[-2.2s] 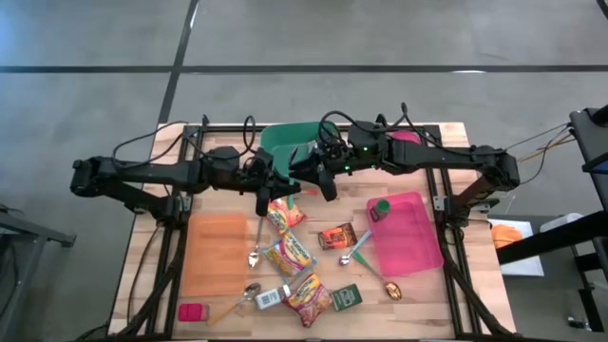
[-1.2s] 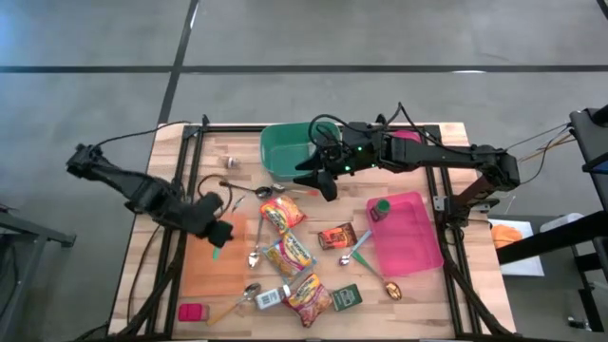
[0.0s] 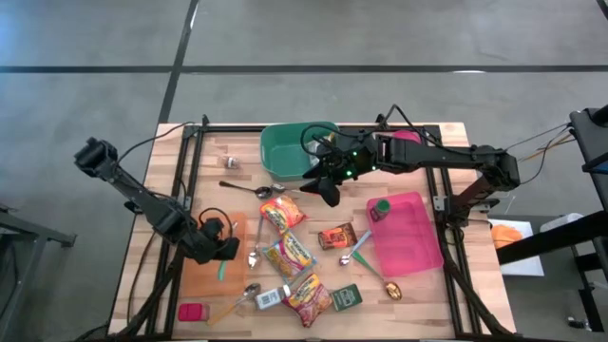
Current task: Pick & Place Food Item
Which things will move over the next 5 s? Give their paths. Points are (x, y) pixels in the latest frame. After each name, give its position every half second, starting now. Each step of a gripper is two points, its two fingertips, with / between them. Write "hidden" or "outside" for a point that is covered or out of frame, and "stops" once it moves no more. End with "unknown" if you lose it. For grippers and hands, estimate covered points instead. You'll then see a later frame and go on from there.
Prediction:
silver spoon with mint handle: (227, 251) (230, 250) (233, 250) (234, 251) (235, 253) (239, 255) stops
robot's left gripper: (228, 259)/(231, 259) (228, 258)/(231, 258) (235, 257)/(237, 257) (231, 258)/(236, 258) (234, 260)/(239, 261) (236, 261)/(244, 263) (236, 262)/(244, 263) (230, 267)/(243, 269) (244, 215)/(247, 214) (244, 180)/(249, 182) (239, 164)/(246, 170)

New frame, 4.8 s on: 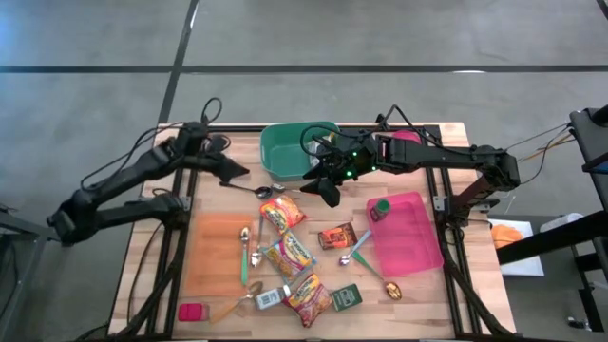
small clear spice jar: hidden hidden hidden hidden hidden hidden hidden (268, 173) (293, 177) (297, 181) (300, 179)
robot's left gripper: (245, 170)/(250, 173) (225, 155)/(233, 165) (229, 159)/(231, 171) (231, 157)/(230, 170) (231, 158)/(229, 170) (227, 160)/(228, 169) (239, 165)/(244, 172) (272, 179)/(274, 187) (300, 183)/(301, 190) stops
robot's right gripper: (301, 190)/(303, 179) (301, 190)/(303, 179) (301, 190)/(303, 179) (301, 190)/(304, 179) (306, 191)/(308, 180) (306, 191)/(308, 180) (305, 189)/(308, 178) (299, 173)/(305, 166) (301, 175)/(306, 168) (304, 182)/(308, 174) (304, 187)/(308, 179)

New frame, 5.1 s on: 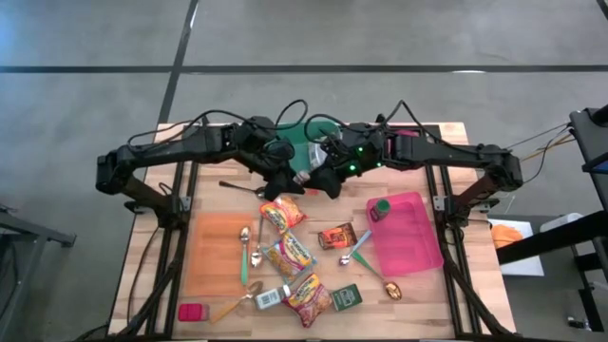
small clear spice jar: (300, 179) (300, 180) (300, 181) (304, 181) hidden hidden hidden hidden (389, 230) stops
robot's left gripper: (303, 184)/(303, 192) (304, 188)/(304, 196) (304, 188)/(304, 196) (303, 185)/(304, 201) (297, 184)/(297, 195) (292, 177)/(292, 188) (292, 173)/(293, 183) stops
robot's right gripper: (302, 186)/(306, 178) (299, 186)/(303, 179) (299, 186)/(302, 180) (303, 183)/(306, 177) (351, 181)/(358, 175) (381, 193)/(390, 189) (393, 209)/(402, 205) (391, 222)/(397, 215) (386, 230)/(391, 222) stops

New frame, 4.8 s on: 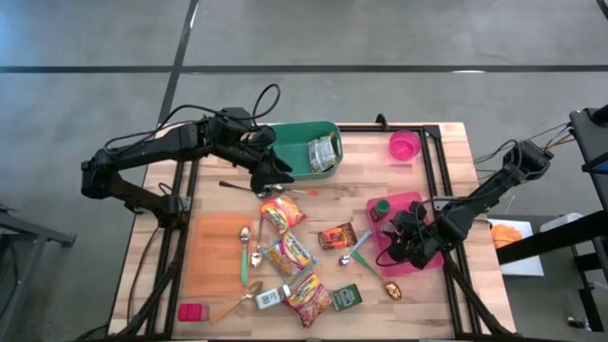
gold spoon with green handle: (377, 276) (377, 276) (377, 276) (377, 276) (377, 276) (377, 276) (377, 276) (376, 271) (366, 260) (341, 246) (317, 233)
pink plastic tray: (404, 234) (404, 234) (404, 234) (404, 234) (404, 234) (404, 234) (406, 232) (406, 226) (406, 219) stops
robot's left gripper: (292, 171)/(294, 181) (292, 171)/(294, 181) (290, 173)/(292, 183) (281, 176)/(284, 186) (261, 178)/(268, 189) (258, 179)/(263, 191) (253, 181)/(258, 193) (252, 181)/(257, 193) (250, 182)/(255, 194) (254, 195)/(256, 205) (265, 209)/(266, 218)
robot's right gripper: (384, 231)/(388, 223) (383, 234)/(391, 220) (382, 239)/(391, 225) (375, 250)/(380, 230) (373, 273)/(371, 252) (373, 284)/(370, 264) (375, 280)/(373, 262) (374, 274)/(373, 266) (362, 278)/(362, 277) (333, 264)/(333, 264) (314, 232)/(314, 231)

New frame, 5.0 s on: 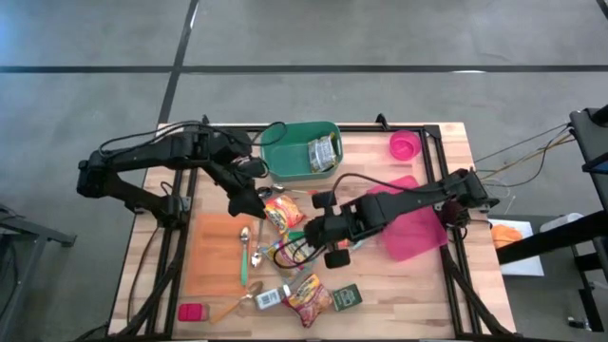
gold spoon with green handle: (317, 233) (317, 223) (315, 214) (316, 213) (316, 213) (309, 208) (292, 195) (244, 203) (232, 230) (233, 241) (234, 253)
robot's left gripper: (265, 209)/(266, 218) (280, 217)/(280, 225) (291, 223)/(294, 229) (295, 226)/(298, 229) (295, 229)/(295, 229) (296, 223)/(296, 223) (272, 211)/(272, 211) (232, 220)/(232, 220) (217, 244)/(217, 244) (217, 256)/(217, 256) (226, 267)/(226, 267)
robot's right gripper: (314, 232)/(314, 231) (315, 228)/(314, 228) (312, 215)/(312, 215) (312, 214)/(312, 214) (313, 218)/(313, 218) (315, 223)/(313, 211) (321, 188)/(326, 172) (333, 172)/(340, 155) stops

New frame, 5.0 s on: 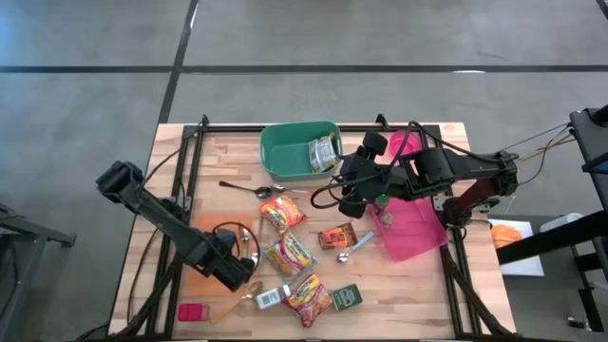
robot's left gripper: (226, 267)/(226, 267) (231, 274)/(231, 274) (234, 277)/(234, 277) (235, 278)/(235, 278) (231, 277)/(239, 280) (236, 273)/(246, 277) (256, 256)/(263, 263) (266, 239)/(272, 247) (273, 242)/(279, 251) (276, 238)/(280, 247) (279, 242)/(280, 244)
robot's right gripper: (333, 176)/(340, 159) (333, 176)/(340, 159) (333, 176)/(340, 159) (333, 176)/(340, 159) (334, 176)/(340, 159) (333, 176)/(340, 159) (332, 186)/(338, 170) (332, 187)/(338, 171) (332, 190)/(338, 174) stops

